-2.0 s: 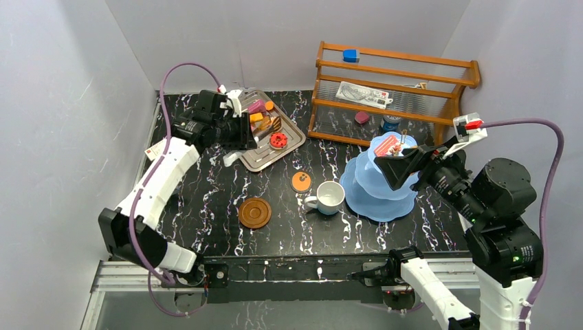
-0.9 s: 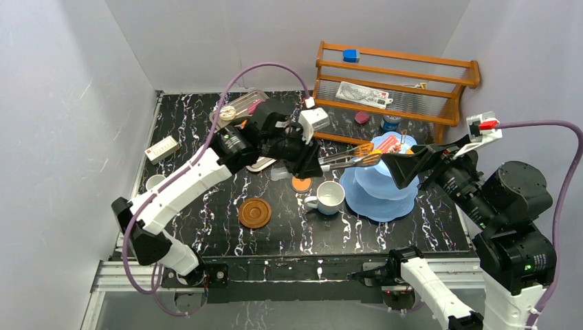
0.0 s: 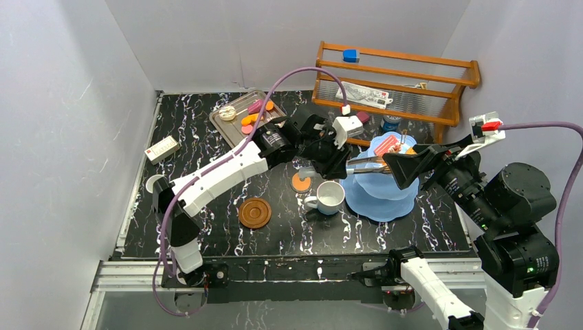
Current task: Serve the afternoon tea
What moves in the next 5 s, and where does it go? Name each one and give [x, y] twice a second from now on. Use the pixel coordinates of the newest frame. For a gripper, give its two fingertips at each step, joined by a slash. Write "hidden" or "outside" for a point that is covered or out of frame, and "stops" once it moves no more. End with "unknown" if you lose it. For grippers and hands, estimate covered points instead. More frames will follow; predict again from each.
metal tongs: [352, 167] [350, 164] [350, 163] [339, 163] [321, 161] [284, 153] [269, 150] [261, 148] [261, 148] [262, 159] [261, 170]
robot's left gripper: [343, 169]/[346, 176] [343, 166]/[346, 173] [342, 164]/[347, 173] [336, 166]/[340, 173] [315, 165]/[320, 172] [277, 147]/[285, 151] [259, 152]/[269, 154] stops
robot's right gripper: [384, 151]/[413, 143] [382, 151]/[411, 143] [383, 150]/[412, 142] [382, 150]/[411, 143] [382, 150]/[410, 143] [377, 157]/[404, 150] [372, 162]/[398, 154] [376, 160]/[403, 155] [376, 158]/[403, 154] stops

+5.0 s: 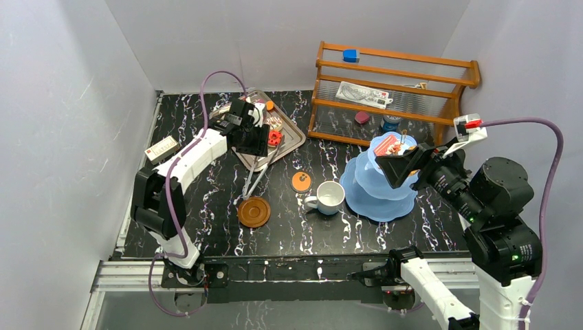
metal tongs: [261, 170] [261, 170] [261, 170] [261, 170] [261, 170] [261, 170] [260, 166] [258, 159] [258, 157] stops
robot's left gripper: [255, 153]/[266, 155] [248, 167]/[266, 171] [246, 175]/[264, 180] [248, 170]/[265, 176] [251, 172]/[265, 177] [252, 172]/[264, 176] [253, 172]/[261, 175] [251, 163]/[260, 166] stops
robot's right gripper: [376, 154]/[403, 149] [376, 156]/[402, 150] [378, 159]/[405, 152] [382, 163]/[409, 155] stops

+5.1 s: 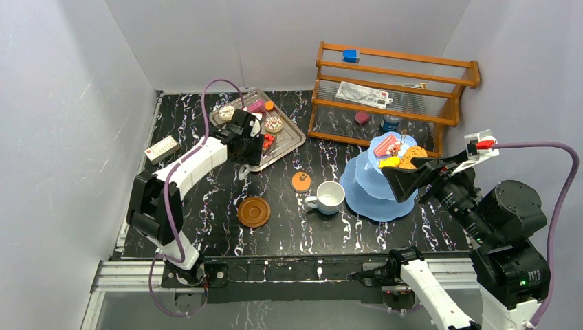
metal tongs: [256, 154] [257, 150] [258, 145] [301, 157] [321, 163] [333, 166] [345, 169] [349, 170] [341, 181] [320, 207] [305, 257]
red donut: [265, 141] [269, 135] [272, 130] [323, 141] [346, 149] [361, 152] [373, 159] hidden hidden [374, 164] [374, 164]
robot's left gripper: [248, 162]/[257, 164] [247, 156]/[256, 158] [251, 148]/[260, 150] [290, 158]/[298, 163] [310, 165]/[318, 170] [325, 166]/[332, 172] [336, 170]/[343, 176] [339, 170]/[346, 177] [339, 164]/[347, 173] [330, 169]/[338, 176] [303, 173]/[314, 182]

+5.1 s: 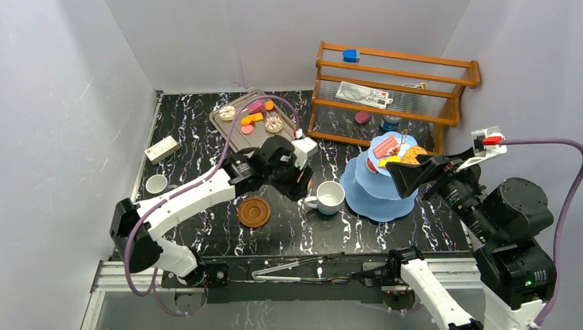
metal tongs: [301, 270] [301, 270] [301, 270] [300, 268] [296, 260] [282, 233] [261, 207] [227, 186] [212, 177] [213, 180] [213, 183]
robot's left gripper: [296, 185]/[306, 194] [292, 240]/[297, 251] [294, 256]/[298, 266] [295, 261]/[296, 264] [293, 255]/[293, 255] [282, 238]/[282, 238] [239, 178]/[239, 178] [203, 172]/[204, 172] [201, 180]/[201, 180] [196, 184]/[214, 178] [199, 182]/[222, 176]

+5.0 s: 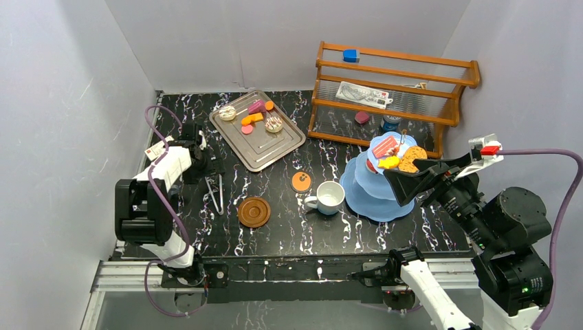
metal tongs: [213, 183] [213, 183] [213, 183] [213, 183] [211, 179] [203, 153] [200, 145] [205, 171] [211, 191] stops
robot's left gripper: [199, 182]/[222, 176] [204, 185]/[222, 180] [204, 184]/[221, 180] [205, 183]/[221, 178] [206, 184]/[217, 181] [201, 168]/[214, 166] [200, 170]/[213, 168] [202, 173]/[215, 171] [205, 189]/[217, 186] [206, 189]/[222, 185] [205, 191]/[221, 188]

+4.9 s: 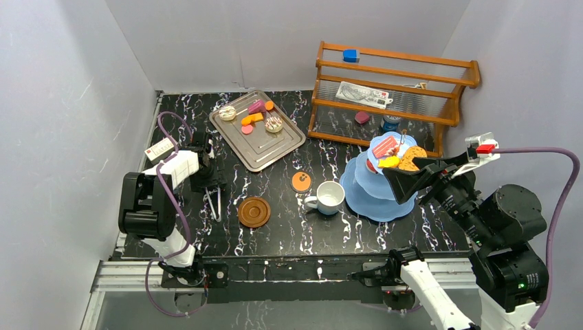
metal tongs: [213, 192] [213, 192] [207, 174] [203, 148] [207, 133] [234, 125] [247, 122] [251, 124] [254, 127] stops
robot's left gripper: [205, 191]/[222, 188] [207, 191]/[219, 188] [204, 182]/[213, 181] [196, 164]/[205, 163] [211, 148]/[219, 148] [234, 138]/[242, 138] [247, 133]/[255, 133] [251, 135]/[259, 135] [255, 138]/[262, 137] [255, 138]/[261, 137] [251, 141]/[257, 140]
robot's right gripper: [383, 165]/[412, 156] [383, 165]/[412, 156] [383, 165]/[412, 156] [383, 165]/[412, 156] [379, 162]/[407, 154] [375, 156]/[402, 150] [374, 151]/[402, 147] stops

